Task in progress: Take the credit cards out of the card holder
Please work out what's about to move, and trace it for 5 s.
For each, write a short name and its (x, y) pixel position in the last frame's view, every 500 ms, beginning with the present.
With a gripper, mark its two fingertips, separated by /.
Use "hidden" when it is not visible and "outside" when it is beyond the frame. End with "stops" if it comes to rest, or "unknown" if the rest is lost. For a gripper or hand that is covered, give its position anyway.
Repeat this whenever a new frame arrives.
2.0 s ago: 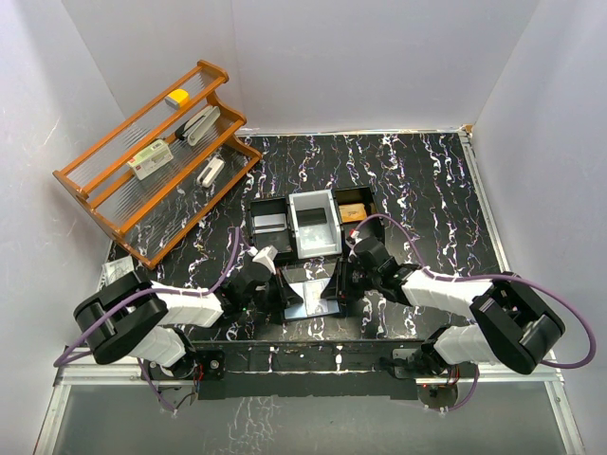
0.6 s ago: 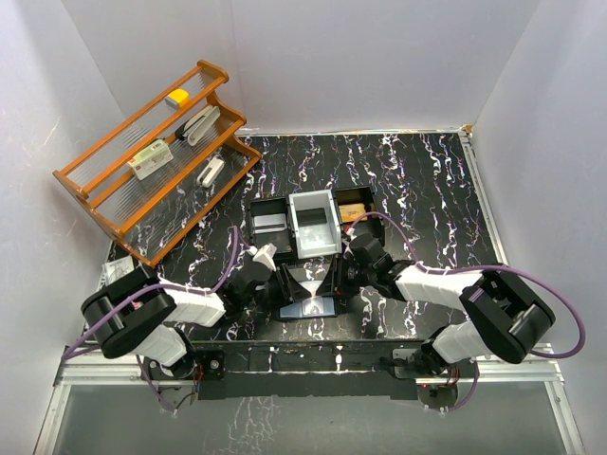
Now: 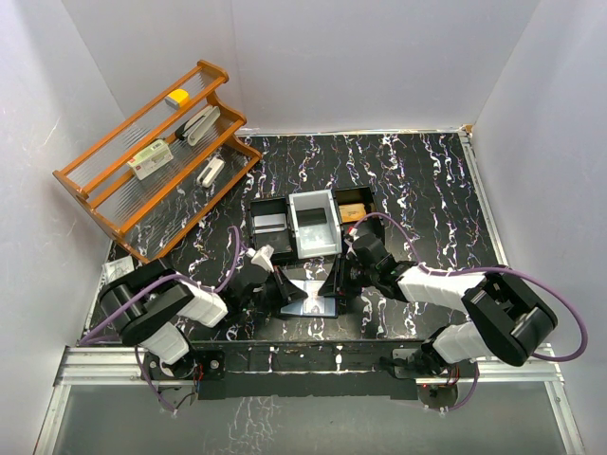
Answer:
robot's left gripper: (307, 295)/(308, 295) (301, 301)/(302, 301) (300, 300)/(306, 299) (308, 299)/(310, 299) (304, 301)/(305, 301) (301, 303)/(302, 303) (297, 302)/(299, 302) (292, 302)/(296, 301) (286, 304)/(290, 304) (289, 303)/(292, 303) (287, 296)/(296, 295)

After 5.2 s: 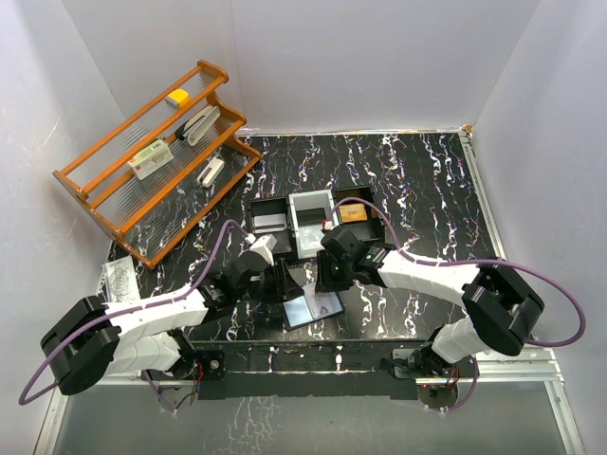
light grey credit card: (322, 302) (320, 302) (315, 304) (312, 304) (308, 304) (304, 305) (301, 305) stops
robot's left gripper: (295, 293)/(303, 292) (302, 300)/(311, 298) (300, 300)/(310, 297) (296, 301)/(306, 298) (298, 301)/(302, 298) (295, 302)/(296, 301) (289, 303)/(290, 303) (286, 305)/(287, 305) (286, 305)/(287, 304) (287, 305)/(294, 302) (292, 306)/(298, 302)
robot's right gripper: (316, 291)/(323, 290) (315, 294)/(321, 294) (311, 296)/(317, 296) (310, 297)/(316, 297) (310, 297)/(316, 297) (309, 299)/(314, 299) (307, 299)/(314, 299) (310, 300)/(317, 300) (303, 302)/(311, 302) stops

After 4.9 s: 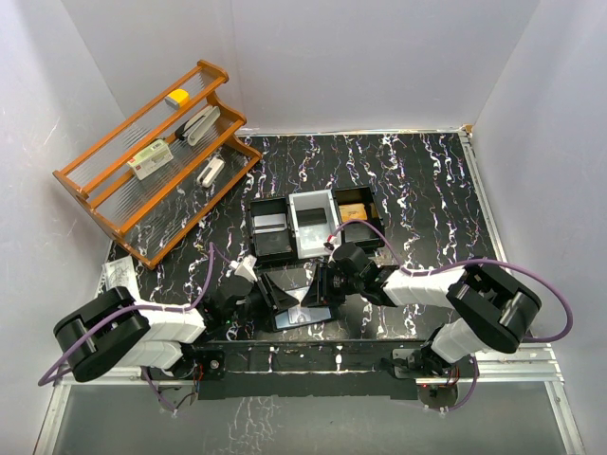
light grey credit card: (299, 306) (294, 306) (289, 300) (289, 293) (292, 287) (292, 283) (291, 275) (298, 255) (303, 231) (302, 216) hidden
robot's left gripper: (292, 306)/(298, 301) (289, 305)/(290, 305) (280, 300)/(281, 300) (285, 292)/(286, 292) (285, 282)/(285, 282) (285, 282)/(285, 282) (284, 284)/(286, 284) (260, 269)/(279, 262) (231, 270)/(260, 263) (206, 249)/(241, 245) (196, 248)/(230, 242)
robot's right gripper: (302, 304)/(308, 305) (302, 304)/(308, 305) (306, 301)/(315, 301) (302, 280)/(318, 280) (300, 277)/(311, 275) (292, 288)/(295, 288) (293, 288)/(293, 288) (298, 259)/(300, 259) (304, 231)/(306, 230) (294, 224)/(295, 223) (274, 227)/(275, 225)

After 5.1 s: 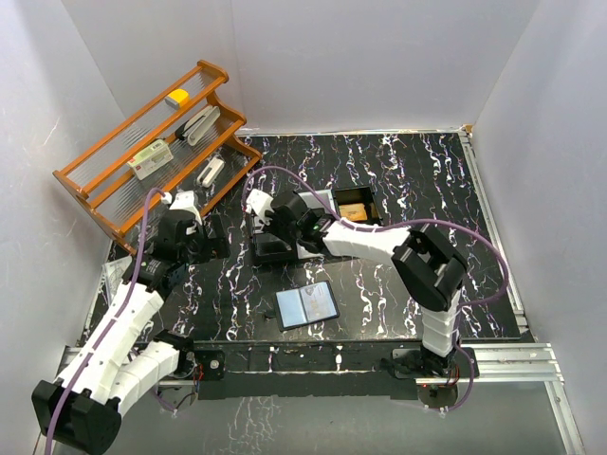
robot's left gripper: (193, 247)/(227, 241) (186, 245)/(221, 238) (185, 245)/(220, 238) (185, 245)/(220, 238) (185, 245)/(220, 238) (182, 245)/(217, 238) (181, 246)/(217, 238) (181, 246)/(216, 238) (181, 246)/(217, 238) (186, 246)/(221, 239) (234, 262)/(259, 256)
robot's right gripper: (277, 227)/(278, 225) (278, 219)/(279, 218) (277, 224)/(279, 217) (275, 228)/(279, 215) (272, 233)/(278, 215) (263, 233)/(271, 227) (263, 231)/(267, 230) (268, 229)/(275, 227) (264, 230)/(277, 226) (287, 220)/(322, 214) (317, 275)/(340, 274)

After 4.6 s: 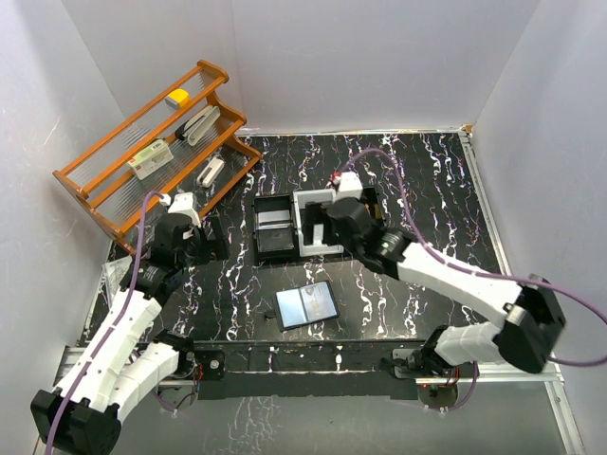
robot's left gripper: (194, 246)/(228, 241) (246, 271)/(270, 265) (279, 288)/(294, 286) (279, 300)/(294, 299) (278, 306)/(290, 305) (273, 309)/(285, 308) (272, 313)/(281, 313) stops
robot's right gripper: (302, 228)/(336, 223) (318, 280)/(337, 280) (316, 291)/(330, 292) (316, 300)/(329, 301) (312, 299)/(325, 299) (315, 294)/(328, 294) (310, 300)/(321, 299) (304, 301)/(314, 301) (314, 298)/(327, 298) stops

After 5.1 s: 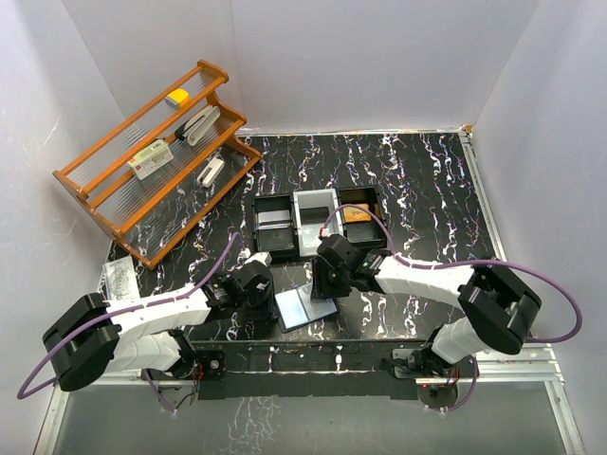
robot's right gripper: (312, 298)/(323, 297) (311, 298)/(323, 297) (313, 297)/(325, 295) (311, 298)/(322, 297) (309, 297)/(322, 295) (307, 301)/(319, 299) (300, 302)/(310, 300) (312, 299)/(326, 297) (315, 299)/(324, 298) (311, 302)/(320, 300) (312, 302)/(313, 302)

